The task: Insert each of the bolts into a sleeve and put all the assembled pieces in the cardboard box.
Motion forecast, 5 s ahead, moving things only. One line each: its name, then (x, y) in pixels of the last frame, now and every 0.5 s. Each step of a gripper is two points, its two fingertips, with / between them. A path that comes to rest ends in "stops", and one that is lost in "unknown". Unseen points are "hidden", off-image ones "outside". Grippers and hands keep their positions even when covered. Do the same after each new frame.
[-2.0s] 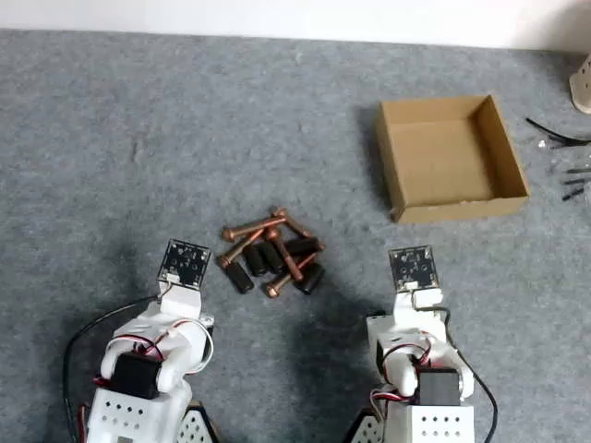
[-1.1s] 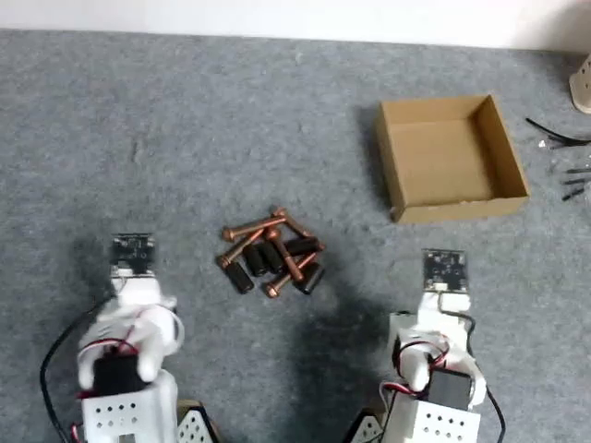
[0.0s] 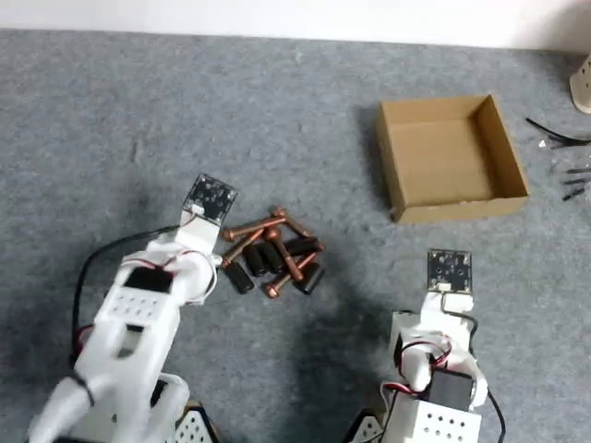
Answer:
copper bolt: (297, 228) (297, 228) (297, 228) (300, 226) (302, 223) (304, 221) (308, 217) (313, 215) (313, 215) hidden (310, 216)
black sleeve: (301, 246) (301, 246) (301, 246) (302, 246) (302, 246) (303, 246) (312, 245) (317, 244) hidden hidden hidden
left gripper: (187, 249)/(194, 252) (192, 256)/(199, 258) (167, 247)/(174, 248) stops
right gripper: (416, 312)/(408, 311) (411, 284)/(404, 285) (340, 260)/(332, 263) (333, 254)/(325, 257) (326, 248)/(318, 251) (319, 242)/(311, 246) (331, 241)/(322, 244) (356, 240)/(344, 243) (329, 240)/(309, 253) (320, 238)/(298, 255) (327, 234)/(311, 245)

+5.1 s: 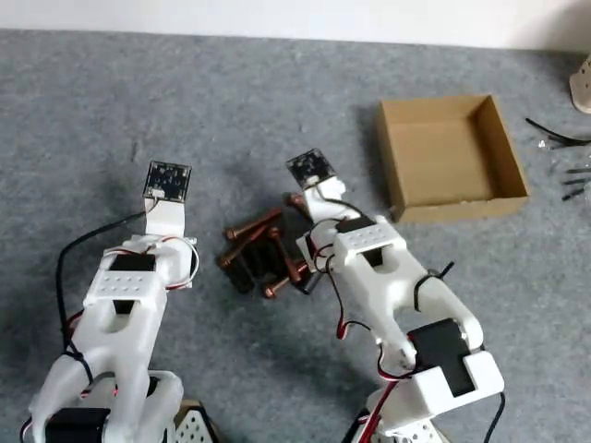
copper bolt: (252, 223) (252, 223) (252, 223) (252, 223) (252, 221) (251, 220) hidden (226, 209) (211, 239) (157, 232) (143, 212)
copper bolt: (241, 247) (241, 247) (241, 247) (241, 247) (238, 243) (233, 236) (226, 228) (221, 231) hidden (221, 231) (221, 231)
left gripper: (166, 247)/(173, 248) (166, 247)/(173, 248) (183, 231)/(199, 235) (231, 218)/(261, 253) (231, 215)/(256, 249) (230, 212)/(247, 238) (226, 208)/(232, 218) (218, 205)/(223, 216) (201, 233)/(202, 246) (151, 227)/(153, 245) (139, 202)/(149, 223)
right gripper: (329, 234)/(315, 243) (347, 234)/(331, 240) (347, 242)/(331, 247) stops

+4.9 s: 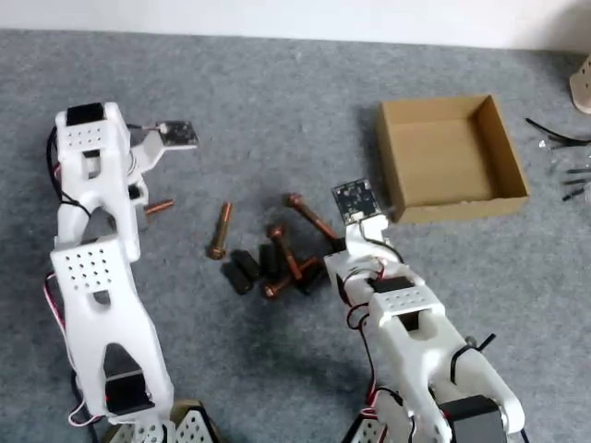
copper bolt: (144, 211) (140, 212) (144, 212) (144, 212) (144, 212) (144, 212) (144, 212) (143, 217) (170, 215) (187, 216) (185, 217)
black sleeve: (340, 248) (340, 248) (340, 248) (340, 248) (340, 248) (340, 248) (340, 248) (340, 248) (334, 237) (327, 227) (310, 227)
left gripper: (141, 207)/(145, 229) (126, 196)/(157, 202) (100, 228)/(136, 193) (111, 228)/(143, 192) (148, 235)/(166, 196) (148, 236)/(158, 196) (146, 232)/(151, 197) (144, 226)/(147, 210) (167, 222)/(174, 211) (181, 221)/(191, 211) (181, 221)/(192, 214)
right gripper: (348, 244)/(332, 249) (348, 244)/(332, 249) (348, 244)/(332, 249) (348, 244)/(332, 249) (348, 244)/(332, 249) (348, 244)/(332, 249) (348, 244)/(332, 249) (348, 244)/(332, 249) (341, 232)/(325, 238) (334, 221)/(318, 229) (317, 217)/(299, 229)

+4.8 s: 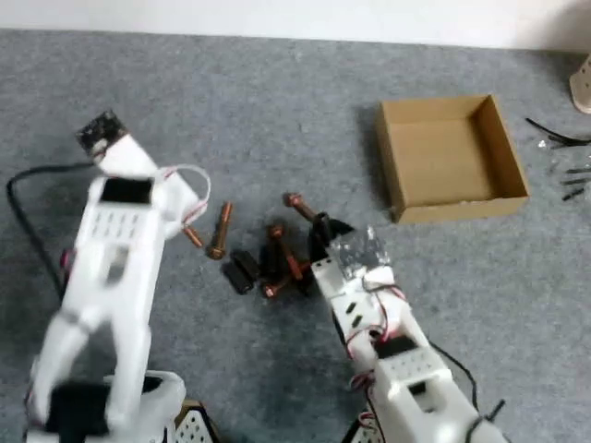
copper bolt: (181, 222) (192, 209) (189, 195) (218, 194) (262, 203) (258, 202) (259, 207) (260, 215) (264, 229) (282, 241) (282, 241)
black sleeve: (323, 229) (290, 224) (283, 233) (279, 241) (278, 243) (277, 243) (278, 242) (278, 244) (275, 246) (281, 241) (282, 241)
left gripper: (175, 226)/(186, 218) (188, 213)/(200, 208) (185, 196)/(198, 190) (213, 193)/(228, 188) (254, 201)/(271, 199) (250, 199)/(265, 196) (252, 204)/(266, 202) (255, 212)/(269, 210) (258, 225)/(272, 223) (236, 232)/(307, 244) (225, 209)/(289, 217)
right gripper: (331, 221)/(313, 230) (297, 212)/(278, 227) (290, 222)/(271, 237) (286, 228)/(267, 244) (286, 229)/(267, 246) (285, 229)/(266, 245) (286, 228)/(267, 245) (285, 230)/(266, 246) (284, 233)/(264, 248) (289, 226)/(270, 244) (291, 227)/(271, 244)

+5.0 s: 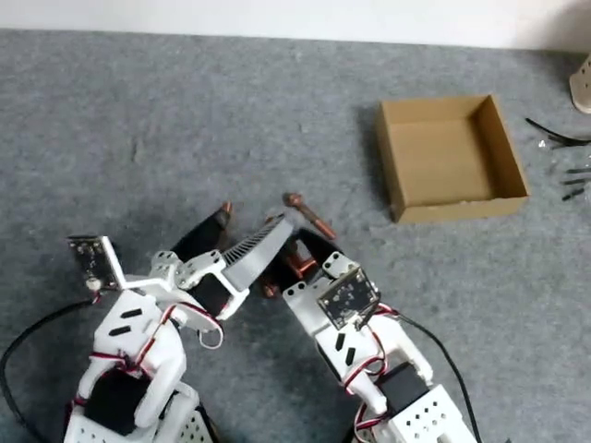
copper bolt: (282, 241) (290, 238) (308, 228) (353, 217) (408, 168) hidden hidden hidden (433, 194) stops
black sleeve: (282, 241) (290, 238) (308, 229) (353, 218) (408, 169) hidden hidden hidden (435, 193) stops
left gripper: (225, 209)/(289, 217) (233, 231)/(264, 232) (191, 233)/(205, 233) (171, 231)/(179, 231) (168, 227)/(175, 226) stops
right gripper: (291, 227)/(271, 244) (296, 223)/(277, 240) (315, 216)/(296, 229) (361, 208)/(341, 215) (417, 167)/(397, 165) (440, 153)/(419, 146) (446, 170)/(425, 163) (453, 178)/(431, 163) (327, 201)/(306, 205) (321, 238)/(299, 244) (321, 265)/(297, 270)

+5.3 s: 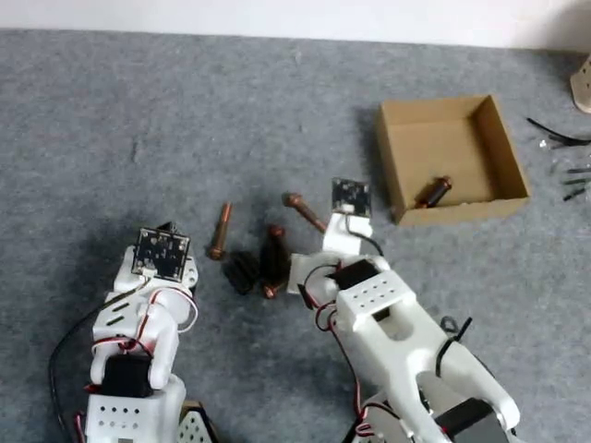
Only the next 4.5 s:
copper bolt: (291, 277) (291, 277) (291, 277) (293, 280) (296, 284) (298, 289) stops
black sleeve: hidden hidden hidden hidden hidden hidden (316, 264) (332, 271) (337, 274) (342, 278)
right gripper: (325, 273)/(300, 274) (325, 269)/(289, 266) (324, 277)/(291, 273) (322, 281)/(296, 277) (321, 280)/(301, 278) (326, 269)/(307, 270) (334, 251)/(312, 255) (347, 258)/(326, 263) (350, 264)/(329, 268) (353, 269)/(333, 273)

